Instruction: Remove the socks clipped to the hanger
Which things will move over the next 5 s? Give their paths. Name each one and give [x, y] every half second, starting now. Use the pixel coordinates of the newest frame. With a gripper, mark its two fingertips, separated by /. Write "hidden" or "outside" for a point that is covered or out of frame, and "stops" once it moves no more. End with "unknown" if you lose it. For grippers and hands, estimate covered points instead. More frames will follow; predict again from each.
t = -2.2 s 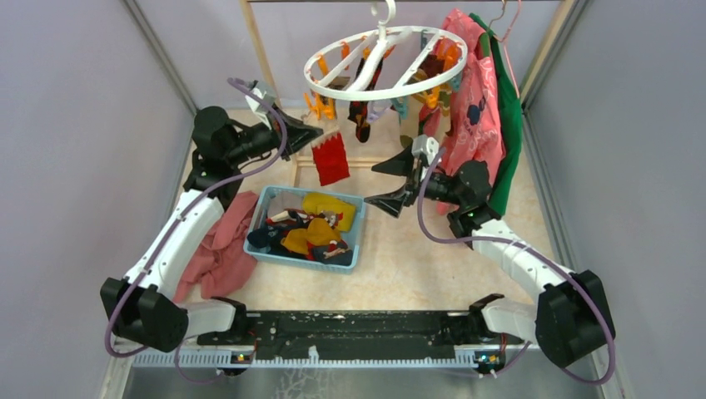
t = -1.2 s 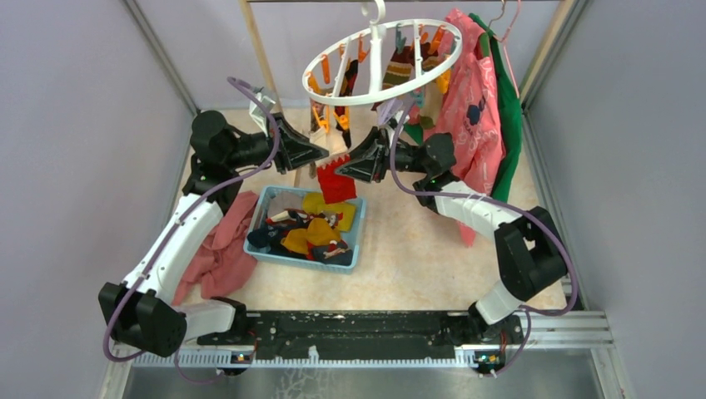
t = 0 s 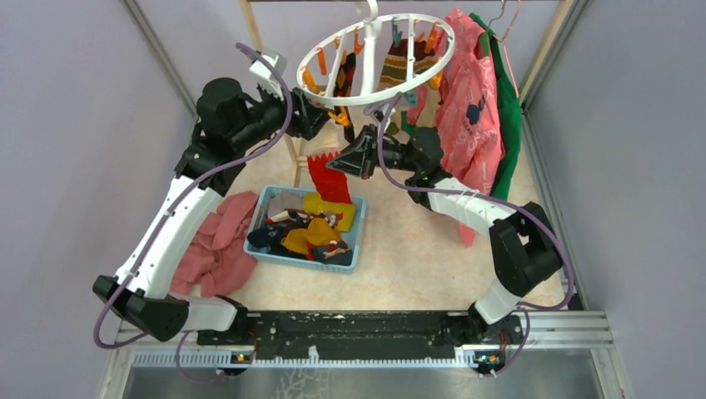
red and cream sock: [328, 168] [328, 164] [328, 164] [331, 176] [332, 192] [333, 209] [333, 218] stops
striped beige and olive sock: [424, 93] [425, 93] [426, 94] [428, 97] [426, 100] [425, 103] [426, 109] [427, 114] [427, 116] [426, 119] [424, 123]
striped beige sock with maroon cuff: [392, 86] [392, 86] [394, 87] [396, 89] [393, 93] [390, 96] [396, 98] [401, 104] [404, 108] [406, 111] [408, 112]
black and red argyle sock: [345, 97] [346, 95] [348, 95] [349, 95] [345, 97] [342, 99] [346, 98] [350, 100] [356, 97] [360, 97] [365, 94]
brown argyle sock: hidden hidden hidden hidden hidden [311, 132] [312, 125] [312, 118] [314, 112] [316, 109] [318, 107]
robot's left gripper: [311, 99]/[333, 110] [315, 99]/[333, 108] [320, 102]/[326, 105] [321, 102]/[328, 105] [319, 105]/[333, 115] [301, 111]/[321, 128] [275, 105]/[303, 128] [253, 105]/[285, 121] stops
robot's right gripper: [325, 163]/[325, 163] [325, 163]/[325, 163] [326, 161]/[326, 161] [331, 174]/[332, 174] [334, 191]/[334, 191] [326, 203]/[326, 203] [320, 216]/[320, 216] [320, 232]/[327, 211] [331, 214]/[337, 180] [389, 180]/[413, 151] [408, 145]/[440, 131]

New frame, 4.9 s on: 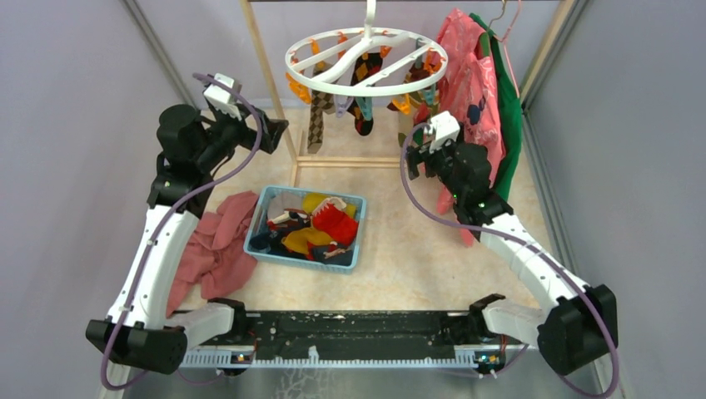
striped beige and olive sock: [424, 123] [423, 132] [421, 141] [420, 151] [398, 162] [378, 167] stops
striped beige sock with maroon cuff: [408, 112] [409, 114] [411, 117] [413, 119] [413, 123] [412, 125] [410, 127] stops
black and red argyle sock: [364, 95] [369, 96] [374, 98] [379, 100] [401, 99] [401, 103] stops
brown argyle sock: [318, 108] [322, 105] [328, 103] [333, 101] [362, 87] [358, 86] [351, 88] [357, 87] stops
robot's left gripper: [255, 107]/[286, 120] [258, 110]/[288, 123] [259, 121]/[288, 136] [268, 135]/[293, 157] [290, 144]/[306, 169] [332, 143]/[344, 168] [359, 152]/[364, 179] [373, 171]/[373, 171] stops
robot's right gripper: [406, 151]/[437, 136] [421, 112]/[450, 103] [432, 113]/[435, 112] [418, 131]/[419, 130] [390, 155]/[391, 153] [366, 161]/[367, 160] [362, 160]/[362, 159] [362, 161]/[365, 152] [366, 139]/[382, 121] [369, 122]/[386, 107] [370, 115]/[385, 105]

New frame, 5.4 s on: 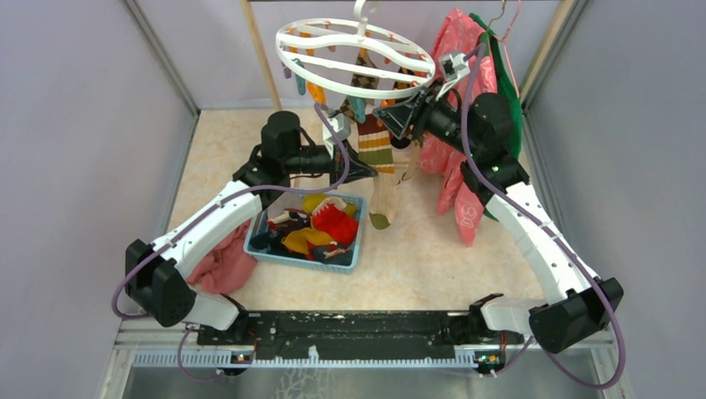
white round clip hanger: [355, 60] [355, 60] [354, 60] [357, 61] [362, 60] [365, 60] stops
striped beige and olive sock: [378, 168] [376, 168] [368, 178] [341, 199] [318, 216] [314, 228] [307, 229] [304, 227] stops
striped beige sock with maroon cuff: [409, 132] [410, 132] [412, 131] [417, 131] [419, 131] [420, 131] [419, 129] [425, 133] [429, 128] [433, 137] [433, 140]
robot's left gripper: [378, 172]/[378, 172] [376, 172]/[376, 172] [369, 178]/[369, 178] [342, 188]/[342, 188] [292, 197]/[292, 197] [290, 241]/[290, 242] [297, 207]/[306, 231] [310, 142]/[327, 177] [303, 84]/[331, 106] [294, 60]/[323, 74] [277, 63]/[305, 75]
robot's right gripper: [375, 109]/[385, 103] [379, 106]/[384, 103] [383, 104]/[388, 101] [387, 108]/[392, 106] [387, 111]/[392, 108] [387, 113]/[393, 110] [382, 128]/[398, 116] [387, 141]/[405, 121] [409, 146]/[426, 120] [423, 143]/[445, 120] [435, 131]/[461, 109]

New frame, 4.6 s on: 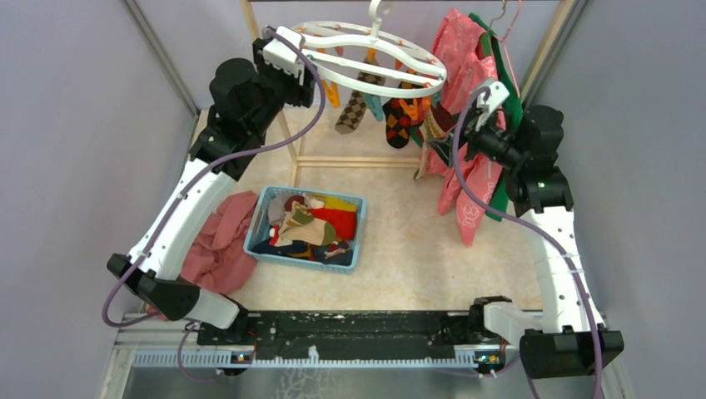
striped beige sock with maroon cuff: [434, 139] [432, 140] [431, 140] [428, 144] [416, 160] [405, 171] [399, 177] [398, 171] stops
black and red argyle sock: [403, 109] [407, 110] [410, 111] [410, 110] [410, 114] [414, 113] [421, 108] [422, 108] [421, 109] [417, 110] [414, 110]
brown argyle sock: [360, 96] [361, 95] [363, 93] [369, 93] [385, 94] [402, 90] [409, 88] [405, 90] [392, 94] [382, 94] [388, 93]
robot's left gripper: [288, 57]/[317, 70] [277, 65]/[307, 77] [273, 72]/[306, 89] [274, 103]/[305, 125] [324, 152]/[335, 179] [372, 158]/[376, 186] [397, 165]/[399, 183] [401, 168]/[401, 168] [402, 157]/[402, 157] stops
robot's right gripper: [428, 139]/[451, 116] [434, 128]/[460, 108] [436, 118]/[455, 106] [435, 115]/[435, 114] [417, 140]/[417, 139] [407, 148]/[407, 148] [405, 146]/[405, 145] [402, 141]/[404, 137] [402, 114]/[416, 100] [407, 109]/[421, 99] [406, 104]/[416, 98]

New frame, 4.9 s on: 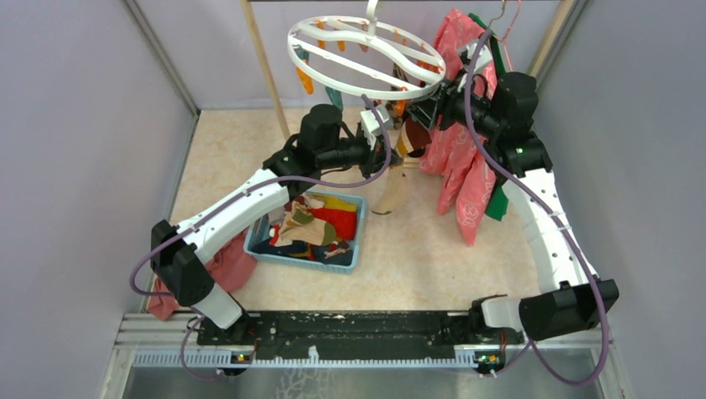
striped beige sock with maroon cuff: [400, 166] [400, 166] [396, 170] [389, 179] [345, 208] [308, 234] [305, 238] [304, 234] stops
brown argyle sock: [389, 94] [380, 92] [377, 91] [377, 91] [378, 91] [381, 90] [393, 87] [406, 86] [410, 87] [396, 90] [389, 93]
robot's left gripper: [402, 159]/[402, 159] [400, 160]/[400, 160] [399, 159]/[399, 159] [386, 171]/[386, 171] [314, 174]/[314, 174] [298, 221]/[298, 221] [297, 236]/[297, 243] [301, 183]/[309, 215] [301, 117]/[321, 149] [297, 82]/[322, 102] [285, 64]/[305, 76]
robot's right gripper: [406, 104]/[416, 98] [405, 102]/[417, 97] [409, 99]/[414, 96] [409, 98]/[415, 96] [410, 98]/[415, 96] [406, 104]/[412, 101] [404, 110]/[409, 107] [400, 114]/[404, 110] [391, 118]/[395, 115] [377, 121]/[380, 116] [394, 131]/[406, 118]

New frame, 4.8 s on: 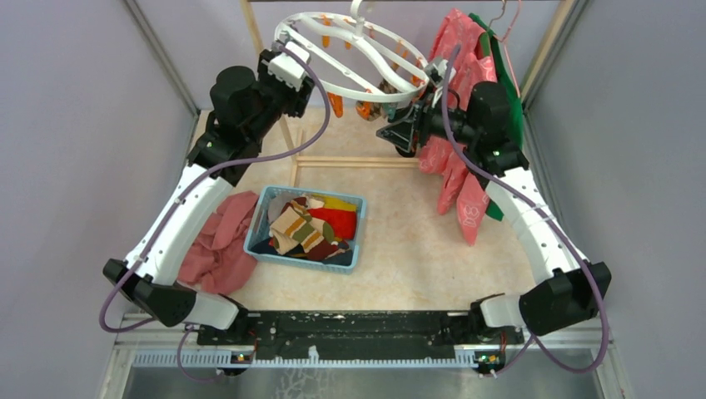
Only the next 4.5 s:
black and red argyle sock: [408, 116] [410, 116] [414, 118] [410, 121] [409, 173] [391, 181] [377, 184] [373, 180] [367, 177] [368, 174]
brown argyle sock: [381, 94] [406, 90] [392, 94] [400, 98] [403, 103] [412, 99] [418, 96] [414, 95] [412, 94] [419, 101]
robot's left gripper: [288, 68]/[311, 82] [282, 68]/[300, 78] [284, 69]/[301, 79] [281, 76]/[299, 85] [274, 96]/[306, 118] [321, 156]/[332, 180] [365, 164]/[371, 190] [373, 151]/[381, 176] [376, 164]/[377, 166] [381, 164]/[381, 164]
robot's right gripper: [378, 130]/[388, 118] [410, 126]/[427, 113] [417, 119]/[431, 112] [420, 110]/[421, 110] [413, 133]/[414, 132] [396, 153]/[396, 153] [377, 158]/[377, 158] [371, 153]/[371, 153] [372, 148]/[373, 148] [375, 137]/[386, 124]

